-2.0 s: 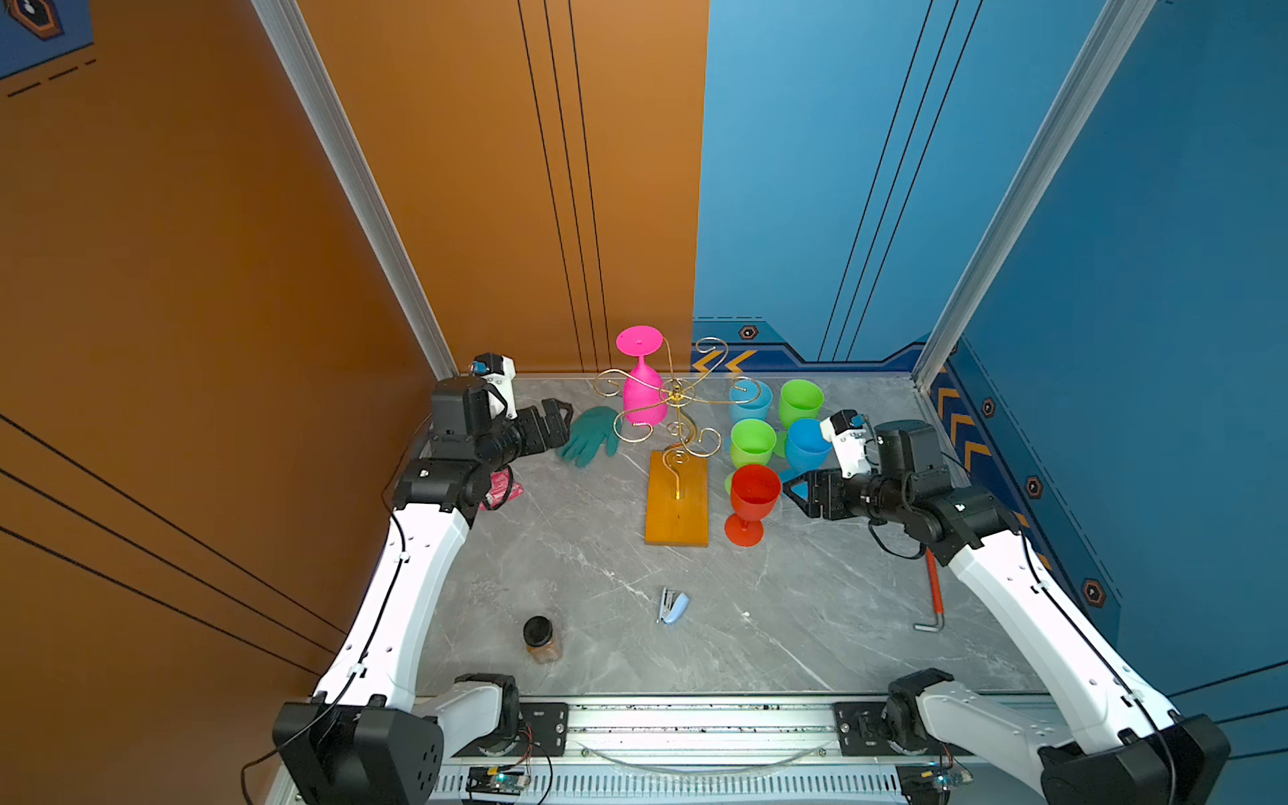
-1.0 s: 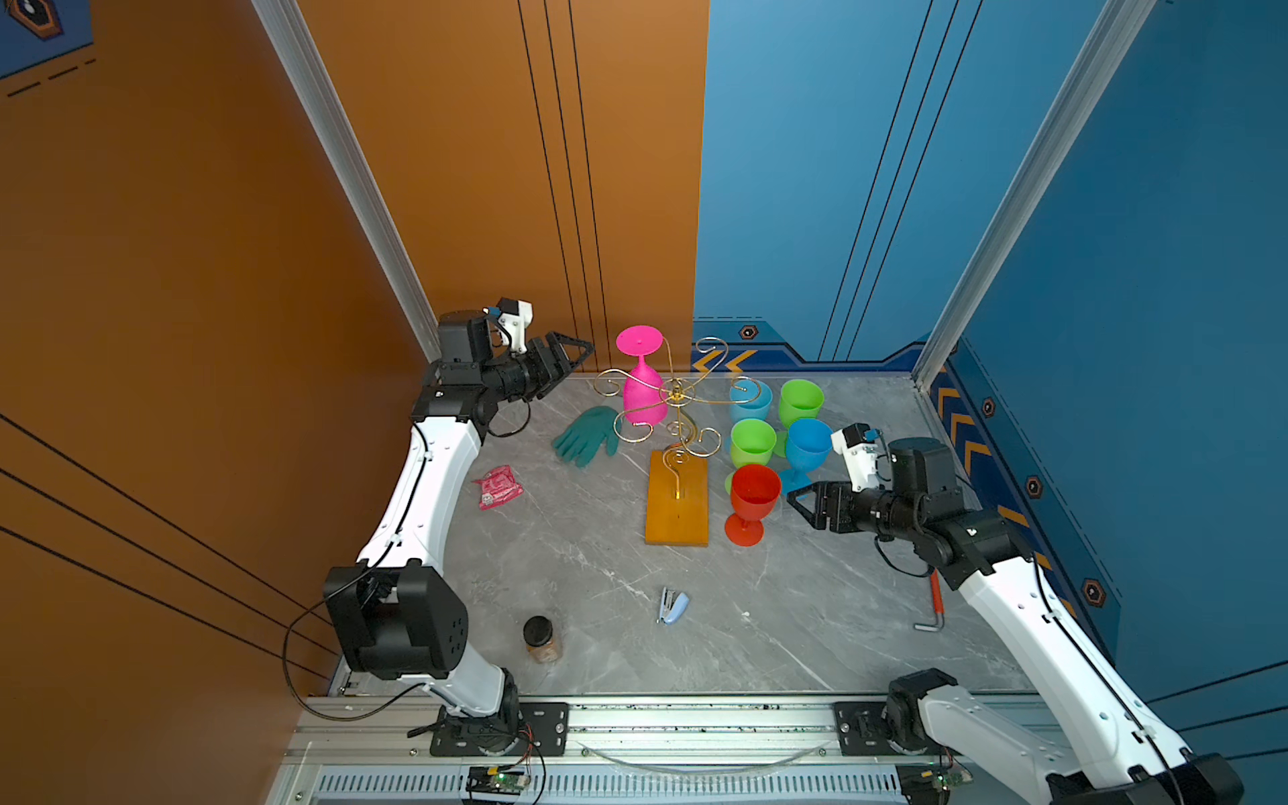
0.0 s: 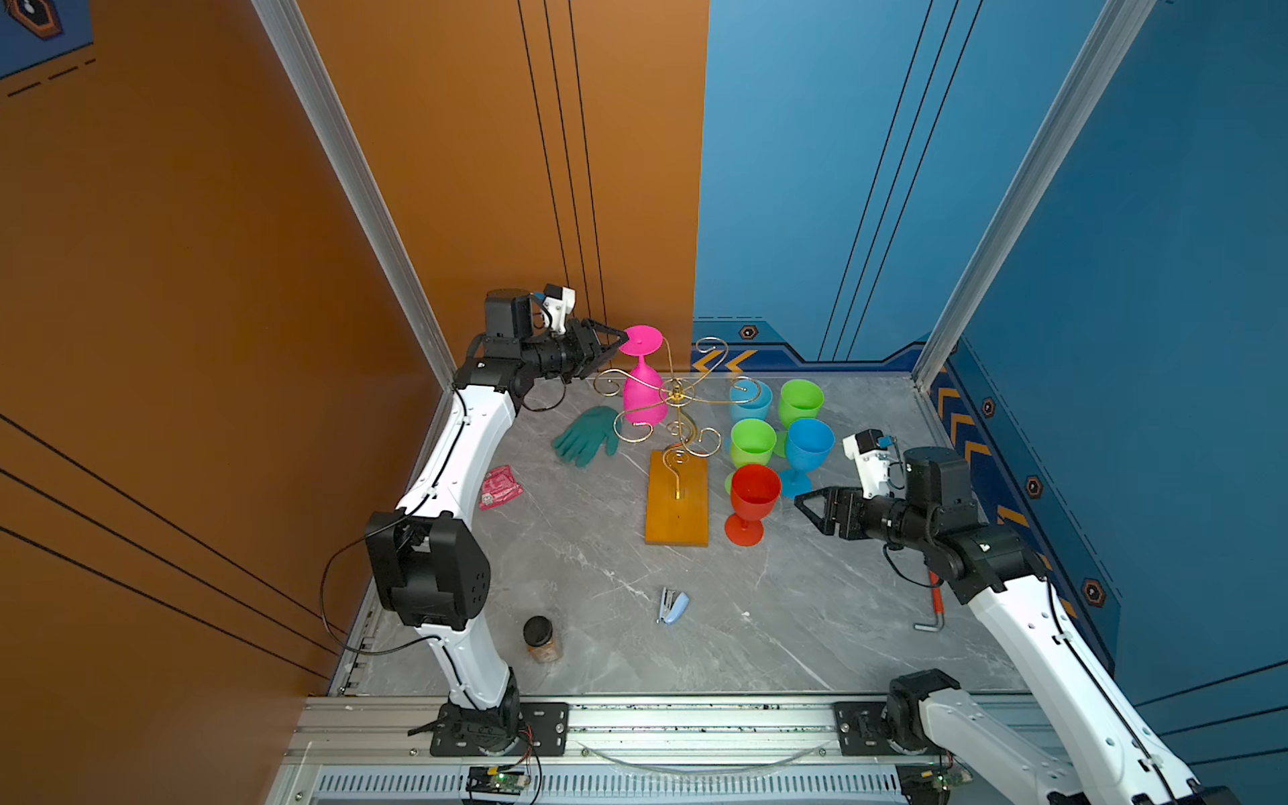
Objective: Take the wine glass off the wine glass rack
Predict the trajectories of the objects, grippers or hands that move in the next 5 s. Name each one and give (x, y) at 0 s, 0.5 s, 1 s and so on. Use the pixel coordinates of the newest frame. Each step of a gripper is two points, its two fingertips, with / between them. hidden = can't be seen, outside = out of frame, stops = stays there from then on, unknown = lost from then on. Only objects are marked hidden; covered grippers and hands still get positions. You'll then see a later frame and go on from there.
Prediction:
robot's left gripper: (617, 348)/(628, 336) (626, 347)/(632, 339) (628, 342)/(630, 339) (628, 335)/(629, 334) (633, 329)/(634, 327) (640, 328)/(641, 327) (642, 335)/(643, 334) (641, 333)/(642, 332) (638, 330)/(639, 329) (639, 329)/(640, 327) (649, 330)/(650, 328)

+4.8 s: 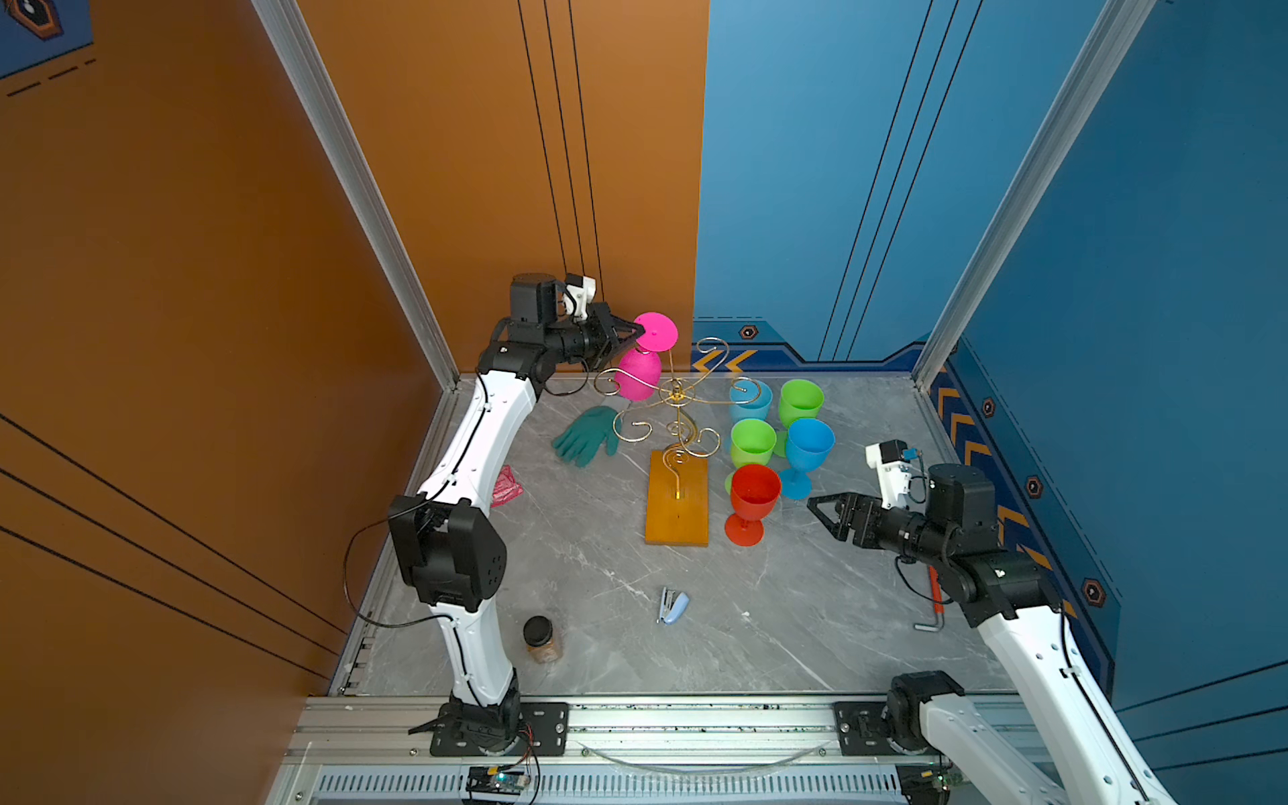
pink plastic wine glass: (646, 358) (650, 362) (649, 362) (645, 367) (621, 370) (577, 372) (553, 408) (547, 449) (602, 490) (637, 528) (665, 542)
robot's left gripper: (643, 330)/(644, 328) (649, 334)/(650, 333) (646, 333)/(647, 332) (638, 338)/(639, 336) (614, 343)/(615, 342) (573, 347)/(574, 346) (544, 383)/(546, 383) (560, 434)/(562, 434) (614, 499)/(616, 500) (646, 552)/(647, 554) (670, 591)/(671, 594)
robot's right gripper: (810, 503)/(836, 507) (811, 503)/(836, 507) (811, 504)/(836, 509) (811, 503)/(835, 509) (810, 502)/(834, 508) (808, 502)/(831, 508) (804, 501)/(828, 507) (797, 505)/(821, 511) (793, 504)/(819, 508) (788, 506)/(813, 510) (782, 506)/(809, 510)

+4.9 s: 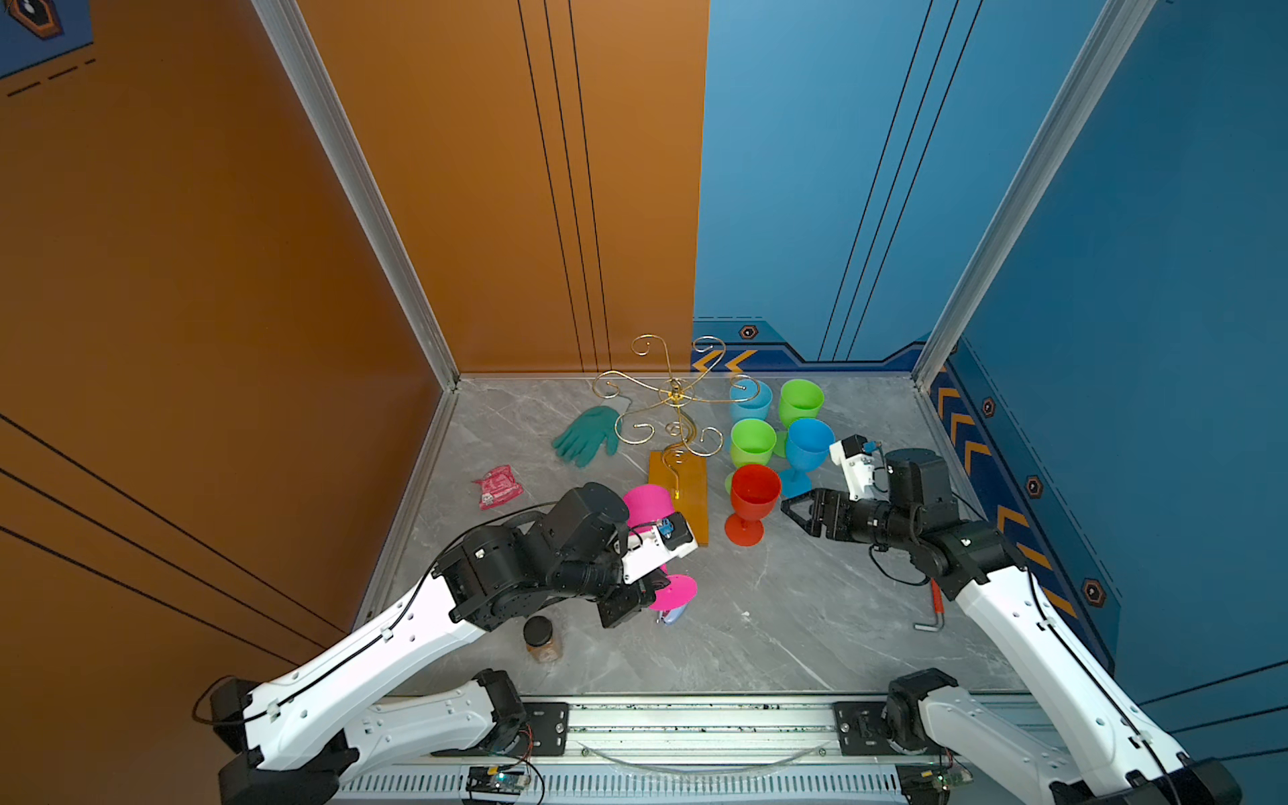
pink plastic wine glass: (658, 539) (684, 549) (696, 548) (707, 547) (718, 547) (725, 544) (728, 543) (732, 543) (751, 543) (774, 540) (799, 528)
robot's left gripper: (666, 582)/(666, 584) (680, 608)/(681, 611) (684, 615)/(684, 618) (681, 608)/(680, 610) (685, 602)/(684, 603) (690, 594)/(689, 595) (689, 592)/(688, 593) (694, 588)/(685, 597) (695, 567)/(687, 604) (661, 519)/(683, 567) (606, 497)/(652, 538)
robot's right gripper: (783, 506)/(810, 510) (780, 504)/(807, 509) (777, 499)/(801, 502) (762, 500)/(783, 501) (753, 506)/(769, 506) (750, 511)/(758, 511) (755, 513)/(756, 513) (759, 518)/(760, 518) (781, 517)/(782, 517) (804, 518)/(805, 517) (834, 507)/(835, 507)

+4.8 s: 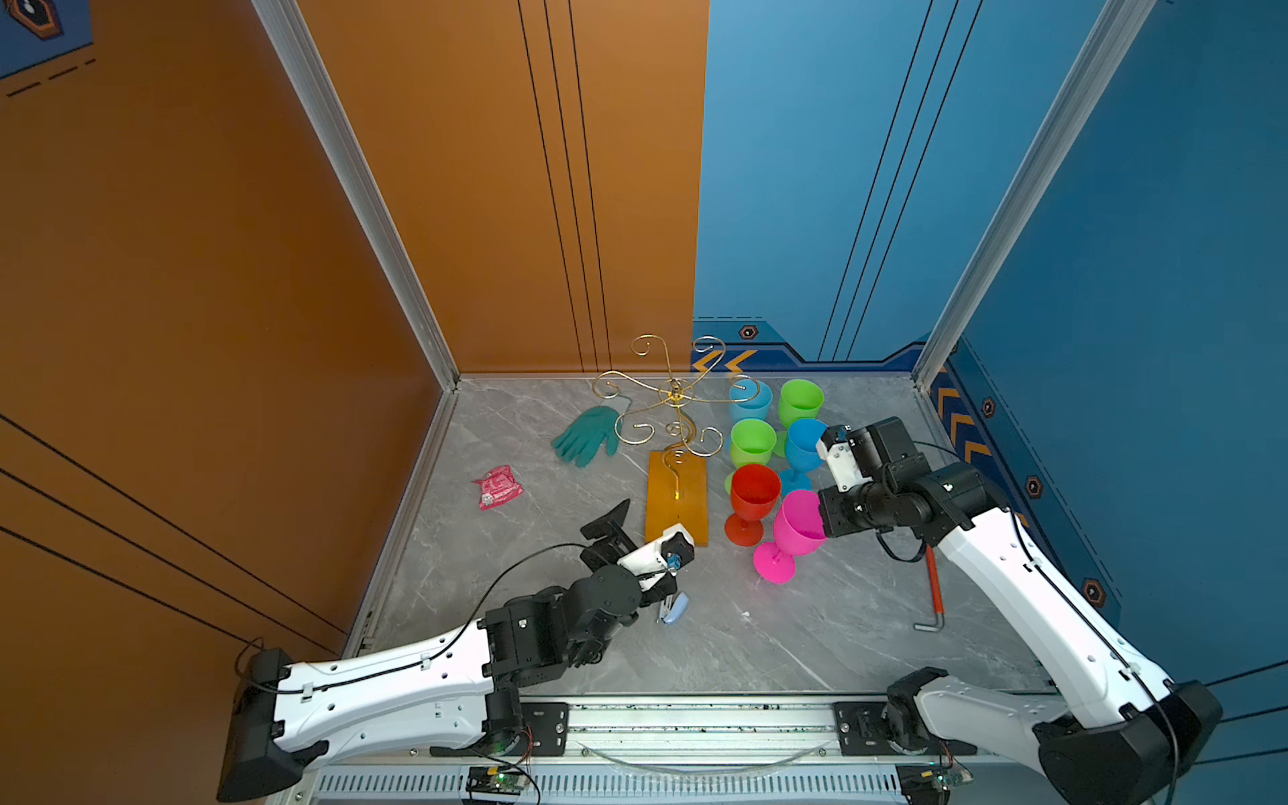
pink plastic wine glass: (793, 533) (809, 521) (816, 509) (810, 503) stops
robot's left gripper: (627, 501)/(667, 548) (590, 498)/(638, 534) (566, 496)/(620, 522) (554, 496)/(609, 516) (546, 495)/(602, 511) (545, 495)/(601, 511) (530, 492)/(586, 504) (513, 481)/(567, 484) (516, 486)/(567, 489) stops
robot's right gripper: (822, 511)/(824, 511) (846, 503)/(847, 503) (845, 489)/(847, 489) (839, 485)/(840, 485) (834, 484)/(837, 483) (830, 483)/(839, 482) (830, 476)/(859, 475) (853, 450)/(901, 456) (868, 463)/(920, 478) (865, 474)/(915, 490) (845, 484)/(895, 494)

